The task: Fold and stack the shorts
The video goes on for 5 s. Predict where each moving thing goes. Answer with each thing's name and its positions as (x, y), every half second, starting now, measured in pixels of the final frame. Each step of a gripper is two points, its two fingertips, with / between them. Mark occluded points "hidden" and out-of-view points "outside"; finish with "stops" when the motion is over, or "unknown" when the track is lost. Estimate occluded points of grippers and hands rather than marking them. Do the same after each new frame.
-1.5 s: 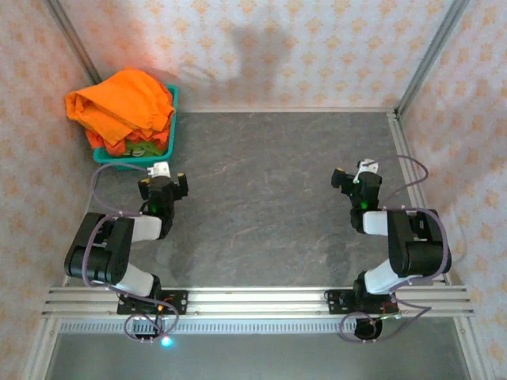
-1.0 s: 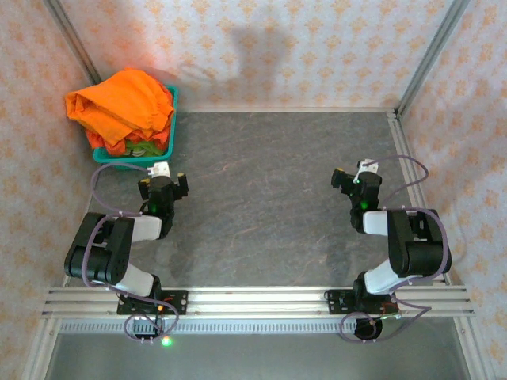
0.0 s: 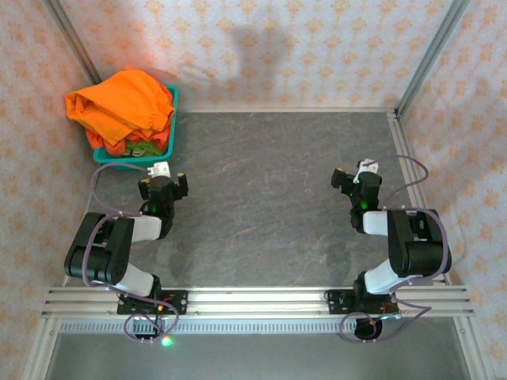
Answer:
orange drawstring shorts: (121, 103) (121, 103) (121, 103) (121, 103) (121, 104) (121, 104) (124, 106) (169, 140) (214, 174) (241, 195) (241, 195)
robot's left gripper: (149, 179)/(177, 175) (147, 178)/(176, 174) (112, 157)/(144, 143) (112, 127)/(142, 111) (140, 130)/(158, 118) (149, 119)/(149, 119) (146, 90)/(146, 90) (191, 41)/(191, 41) (224, 120)/(251, 120) (199, 194)/(222, 193) (210, 226)/(225, 226)
robot's right gripper: (341, 170)/(367, 176) (341, 172)/(367, 177) (352, 161)/(378, 170) (357, 173)/(382, 186) (352, 180)/(377, 194) (352, 181)/(377, 195) (350, 180)/(374, 194) (348, 180)/(372, 194) (356, 187)/(376, 207) (334, 174)/(353, 187) (276, 158)/(298, 155)

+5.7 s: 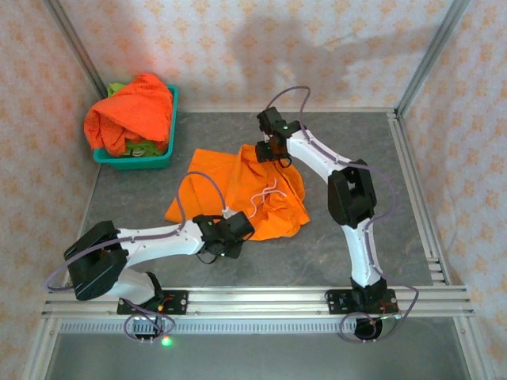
orange drawstring shorts: (241, 195) (241, 194) (241, 194) (250, 175) (243, 152) (237, 138) (240, 145) (255, 155) (270, 164) (274, 168) (273, 170)
robot's left gripper: (222, 242)/(235, 246) (216, 242)/(226, 245) (215, 242)/(215, 242) (193, 175)/(193, 175) (157, 104)/(157, 104) (113, 62)/(113, 62) (139, 35)/(139, 35) (222, 70)/(222, 70) (232, 73)/(232, 73) (208, 70)/(237, 69) (179, 124)/(209, 115)
robot's right gripper: (263, 156)/(276, 154) (266, 155)/(270, 154) (271, 155)/(271, 155) (296, 122)/(296, 122) (316, 103)/(316, 103) (330, 96)/(330, 96) (348, 106)/(348, 106) (348, 141)/(348, 141) (352, 142)/(352, 142) (373, 119)/(384, 130) (348, 142)/(361, 156)

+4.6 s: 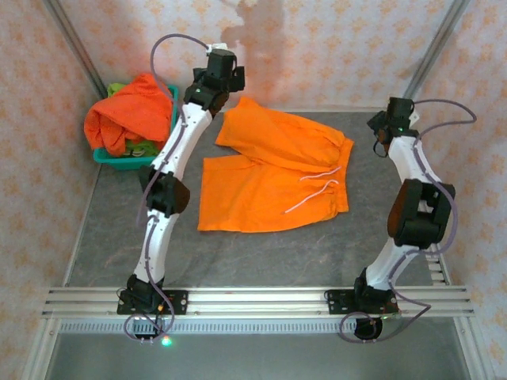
robot's left gripper: (204, 73)/(233, 71) (175, 156)/(203, 144) (177, 235)/(193, 216) (193, 231)/(201, 218) (204, 225)/(205, 223) (204, 210)/(204, 210) stops
robot's right gripper: (377, 122)/(388, 134) (346, 155)/(358, 169) (349, 180)/(360, 196) (350, 184)/(361, 200) (349, 189)/(360, 204) (346, 204)/(355, 219) (341, 208)/(348, 220) (341, 206)/(347, 217) (343, 200)/(349, 212) (342, 201)/(348, 212) (342, 205)/(344, 209)

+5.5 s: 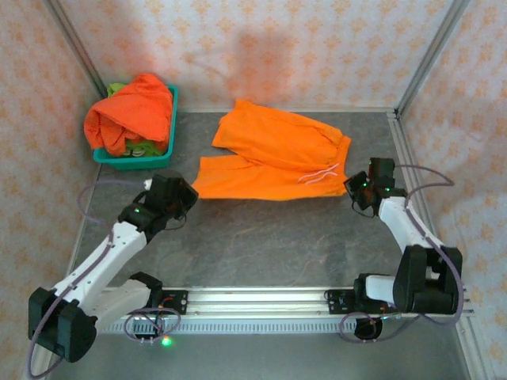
orange drawstring shorts: (272, 155) (267, 146) (254, 123) (231, 90) (247, 126) (251, 155) (252, 163) (256, 164) (258, 160) stops
robot's left gripper: (193, 193)/(193, 193) (173, 124)/(173, 124) (156, 87)/(156, 87) (122, 38)/(122, 38) (153, 120)/(153, 120) (164, 147)/(164, 147) (182, 115)/(182, 115) (195, 109)/(195, 109) (202, 103)/(202, 103) (188, 109)/(206, 93) (205, 133)/(226, 116)
robot's right gripper: (349, 187)/(350, 187) (367, 134)/(367, 134) (359, 104)/(359, 104) (331, 45)/(331, 45) (347, 98)/(347, 98) (344, 162)/(344, 162) (348, 179)/(348, 179) (345, 175)/(345, 175) (343, 160)/(345, 162) (343, 129)/(351, 145) (311, 146)/(321, 160)

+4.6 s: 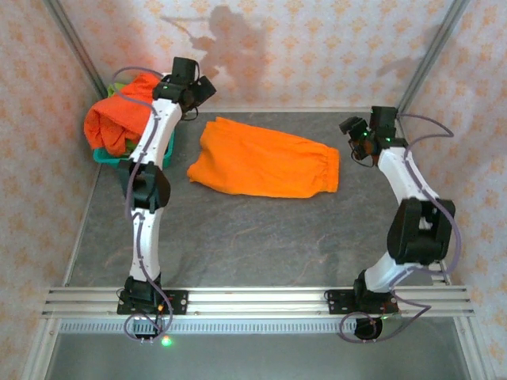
orange drawstring shorts: (260, 161) (260, 161) (261, 163) (253, 178) (248, 187) (248, 188) (249, 191) (251, 194) (251, 194) (247, 194) (246, 194)
robot's left gripper: (185, 107)/(206, 90) (211, 147)/(231, 130) (212, 175)/(230, 159) (188, 207)/(206, 190) (191, 176)/(209, 158) (197, 189)/(215, 172) (190, 199)/(207, 182) (182, 186)/(203, 175) (189, 193)/(209, 183) stops
robot's right gripper: (343, 128)/(352, 144) (308, 153)/(319, 168) (314, 174)/(323, 188) (318, 189)/(329, 203) (301, 151)/(316, 165) (297, 156)/(311, 171) (304, 161)/(317, 176) (323, 164)/(348, 176) (323, 189)/(340, 196) (315, 189)/(329, 195) (320, 190)/(321, 190)

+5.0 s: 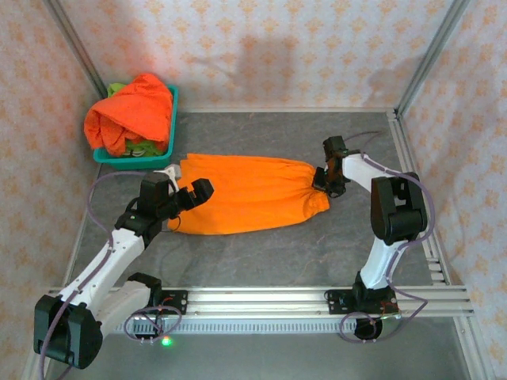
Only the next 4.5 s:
orange drawstring shorts: (246, 194) (259, 193) (282, 190) (294, 186) (302, 184) (307, 181) (298, 186) (291, 190) (289, 193) (287, 197)
robot's left gripper: (190, 196)/(211, 186) (190, 196)/(211, 186) (191, 196)/(212, 186) (223, 183)/(228, 181) (250, 179)/(250, 179) (263, 193)/(263, 193) (258, 186)/(259, 185) (246, 193)/(247, 193) (249, 200)/(249, 200) (253, 199)/(253, 199)
robot's right gripper: (320, 190)/(321, 190) (332, 181)/(333, 181) (351, 167)/(351, 167) (357, 153)/(357, 153) (359, 146)/(360, 145) (362, 136)/(363, 136) (333, 136)/(334, 136) (311, 143)/(312, 142) (299, 154)/(299, 153) (281, 169)/(281, 168)

